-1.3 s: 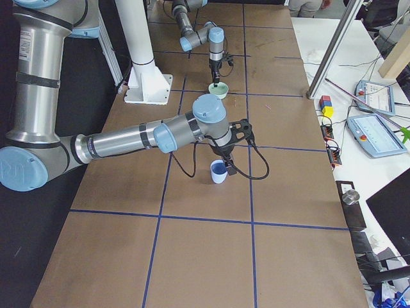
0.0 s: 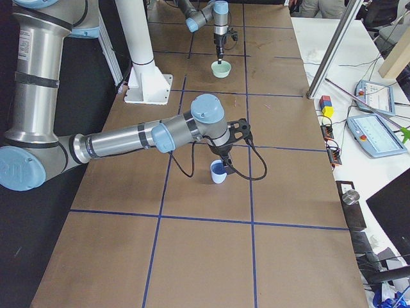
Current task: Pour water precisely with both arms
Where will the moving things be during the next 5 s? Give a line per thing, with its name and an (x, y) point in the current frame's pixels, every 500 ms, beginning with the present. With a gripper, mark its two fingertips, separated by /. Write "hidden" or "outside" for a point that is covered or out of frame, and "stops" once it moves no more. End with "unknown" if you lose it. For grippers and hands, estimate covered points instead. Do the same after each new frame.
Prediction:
pale green bowl: (221, 69) (221, 58) (221, 47) (220, 35) stops
robot's left gripper: (222, 57)/(222, 57) (226, 41)/(226, 41) (227, 29)/(227, 29) (225, 31)/(225, 31) (224, 31)/(224, 32) (231, 19)/(230, 22) (234, 3)/(232, 7) outside outside outside outside
robot's right gripper: (224, 151)/(231, 171) (223, 149)/(230, 169) (223, 148)/(229, 168) (223, 148)/(229, 168) (223, 148)/(229, 168) (222, 151)/(227, 171) (216, 166)/(219, 187) (208, 177)/(210, 198) (205, 180)/(207, 201) (202, 181)/(207, 202) (201, 182)/(206, 204)

